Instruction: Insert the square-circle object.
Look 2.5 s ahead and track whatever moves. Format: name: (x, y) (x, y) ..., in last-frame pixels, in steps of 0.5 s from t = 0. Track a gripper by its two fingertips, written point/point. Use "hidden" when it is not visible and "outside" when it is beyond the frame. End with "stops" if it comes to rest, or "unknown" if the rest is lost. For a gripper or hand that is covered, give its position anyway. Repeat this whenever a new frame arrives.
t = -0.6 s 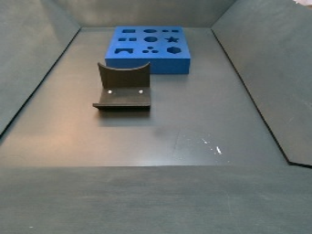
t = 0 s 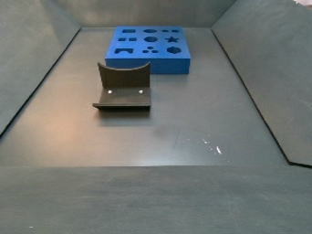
red square-circle peg: hidden (165, 3) (167, 15) (172, 14) (173, 17) (173, 27)
robot gripper: outside outside (156, 12)/(177, 12) (162, 11)/(182, 11) (163, 15)/(183, 14) (163, 26)/(183, 26)

